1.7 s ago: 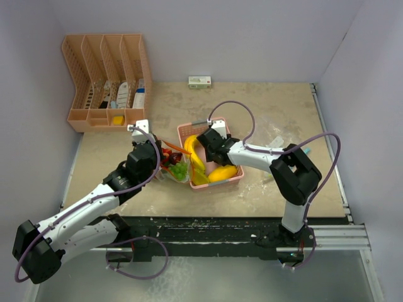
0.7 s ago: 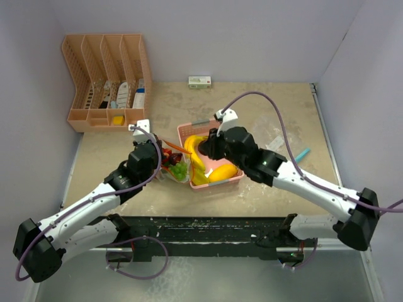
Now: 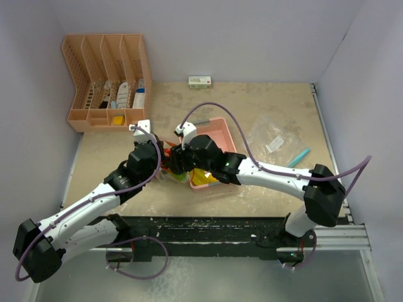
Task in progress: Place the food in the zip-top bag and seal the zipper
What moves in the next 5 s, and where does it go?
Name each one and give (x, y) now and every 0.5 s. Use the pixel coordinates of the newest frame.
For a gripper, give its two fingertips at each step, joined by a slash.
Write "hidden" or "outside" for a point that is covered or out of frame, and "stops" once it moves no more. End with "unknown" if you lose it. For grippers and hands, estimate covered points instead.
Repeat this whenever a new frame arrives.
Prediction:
red-zipper bag of produce: (172, 164) (172, 164) (172, 162) (174, 153) (175, 145) (175, 145) (174, 145) (174, 145) (174, 146) (177, 157) (183, 171)
dark purple round fruit: (174, 160) (173, 159) (173, 157) (174, 146) (174, 137) (174, 137) (174, 137) (174, 137) (170, 145) (167, 157) (175, 170)
robot's left gripper: (162, 141)/(162, 141) (163, 143)/(163, 143) (166, 144)/(167, 144) (158, 149)/(178, 151) (159, 161)/(180, 166) (160, 161)/(180, 169) (153, 154)/(170, 159) (158, 153)/(175, 160) (164, 151)/(164, 151) (154, 144)/(155, 145) (179, 151)/(180, 152)
robot's right gripper: (170, 162)/(180, 155) (178, 157)/(197, 146) (192, 157)/(193, 156) (195, 128)/(195, 128) (195, 125)/(195, 125) (196, 125)/(196, 125) (196, 125)/(196, 125) (196, 125)/(196, 125) (200, 126)/(200, 126) (216, 139)/(228, 133) (217, 149)/(224, 138)

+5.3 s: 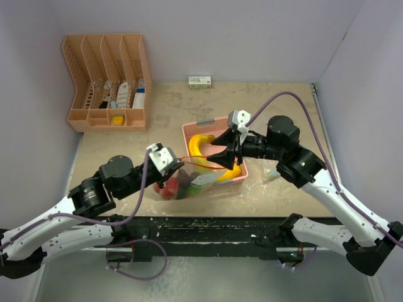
dark purple round fruit: (183, 178) (185, 182) (188, 178) (191, 177) stops
robot's left gripper: (184, 161)/(185, 162) (187, 166)/(188, 167) (184, 168)/(185, 169) (180, 166)/(181, 169) (181, 167)/(184, 172) (180, 167)/(180, 167) stops
robot's right gripper: (207, 157)/(210, 143) (189, 174)/(188, 156) (186, 166)/(186, 165) (188, 166)/(188, 166) (189, 167)/(189, 167) (190, 171)/(190, 161) (187, 160)/(187, 147) (181, 163)/(180, 153) (180, 165)/(178, 155) (177, 162)/(177, 160) (178, 166)/(176, 159)

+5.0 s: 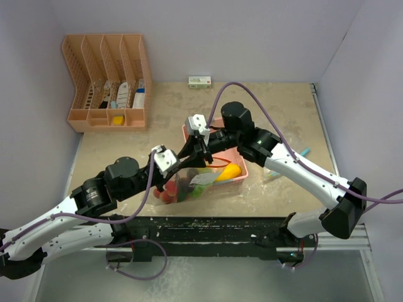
red-zipper bag of produce: (187, 182) (187, 182) (187, 182) (184, 182) (179, 183) (172, 185) (156, 169) (153, 166) (144, 157) (145, 169) (168, 168)
dark purple round fruit: (192, 174) (192, 174) (192, 174) (191, 175) (187, 177) (182, 179) (162, 168) (153, 169) (145, 157) (150, 164) (168, 165)
robot's left gripper: (181, 167)/(181, 167) (181, 167)/(181, 167) (181, 167)/(181, 167) (181, 167)/(181, 167) (177, 166)/(177, 166) (172, 162)/(172, 162) (147, 145)/(147, 145) (135, 138)/(135, 138) (130, 133)/(130, 133) (122, 137)/(132, 137) (134, 136)/(162, 136)
robot's right gripper: (178, 166)/(176, 159) (178, 168)/(177, 163) (179, 170)/(176, 163) (177, 166)/(176, 165) (180, 167)/(179, 165) (183, 165)/(183, 163) (192, 162)/(192, 160) (196, 157)/(196, 156) (198, 155)/(210, 139) (239, 130)/(260, 130) (271, 147)/(290, 158)

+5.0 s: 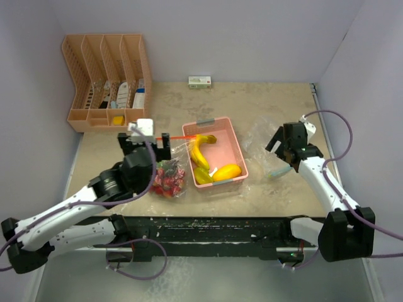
clear blue-zipper bag: (275, 148) (275, 148) (278, 146) (293, 134) (275, 125) (246, 129) (228, 138) (227, 139) (226, 141) (224, 140) (218, 138)
robot's left gripper: (137, 136)/(164, 137) (156, 136)/(182, 141) (159, 138)/(184, 143) (167, 139)/(190, 146) (194, 122)/(215, 134) (209, 123)/(226, 134) (225, 121)/(240, 130) (229, 121)/(242, 127) (234, 126)/(236, 127) (225, 129)/(225, 129) (217, 127)/(217, 127)
robot's right gripper: (272, 148)/(291, 159) (274, 157)/(288, 169) (275, 158)/(286, 168) (295, 146)/(295, 146) (269, 127)/(269, 127) (244, 141)/(244, 141) (234, 145)/(234, 145) (230, 144)/(230, 144) (228, 145)/(228, 145) (227, 146)/(239, 139) (226, 137)/(241, 132)

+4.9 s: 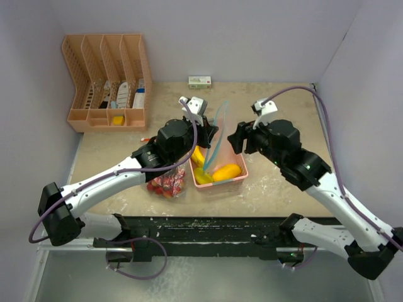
clear blue-zipper bag: (218, 138) (218, 138) (221, 138) (219, 143) (207, 145) (174, 139) (163, 143) (163, 147) (164, 148) stops
yellow banana bunch: (199, 150) (199, 150) (199, 150) (199, 150) (199, 150) (199, 150) (199, 150) (199, 150) (201, 145) (210, 150) (217, 152)
robot's left gripper: (217, 127)/(217, 127) (218, 127)/(218, 127) (218, 127)/(218, 127) (196, 131)/(196, 131) (179, 135)/(179, 135) (158, 125)/(158, 125) (145, 125)/(145, 125) (152, 132)/(152, 132) (154, 133)/(154, 133) (156, 134)/(156, 134) (158, 134)/(158, 134)
robot's right gripper: (229, 136)/(244, 131) (222, 136)/(235, 131) (219, 135)/(228, 133) (247, 138)/(247, 138) (230, 139)/(243, 134) (225, 141)/(240, 130) (204, 147)/(219, 141) (192, 148)/(205, 144) (193, 147)/(199, 145) (206, 148)/(207, 148) (212, 163)/(231, 156)

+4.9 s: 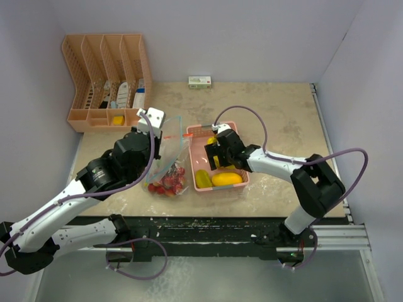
clear blue-zipper bag: (167, 148) (167, 148) (167, 148) (169, 148) (170, 148) (170, 148) (171, 149) (170, 149) (171, 136) (173, 126) (182, 136)
yellow banana bunch: (217, 152) (217, 152) (226, 150) (222, 136) (205, 152) (191, 160) (185, 159) (184, 152) (185, 143) (186, 136) (184, 144)
yellow-green starfruit: (203, 179) (207, 179) (203, 172) (205, 167) hidden hidden hidden (205, 167) stops
robot's left gripper: (158, 134)/(158, 134) (158, 133)/(158, 133) (159, 133)/(159, 133) (161, 133)/(161, 133) (164, 133)/(164, 133) (165, 133)/(165, 133) (167, 134)/(167, 134) (163, 134)/(163, 134) (168, 136)/(168, 136) (178, 139)/(178, 139) (183, 132)/(183, 132)
robot's right gripper: (211, 163)/(230, 156) (217, 166)/(235, 157) (220, 157)/(222, 156) (218, 148)/(222, 145) (209, 175)/(208, 169) (201, 178)/(199, 171) (195, 175)/(192, 170) (186, 161)/(185, 158) (181, 139)/(184, 138) (182, 133)/(189, 134) (191, 129)/(202, 129)

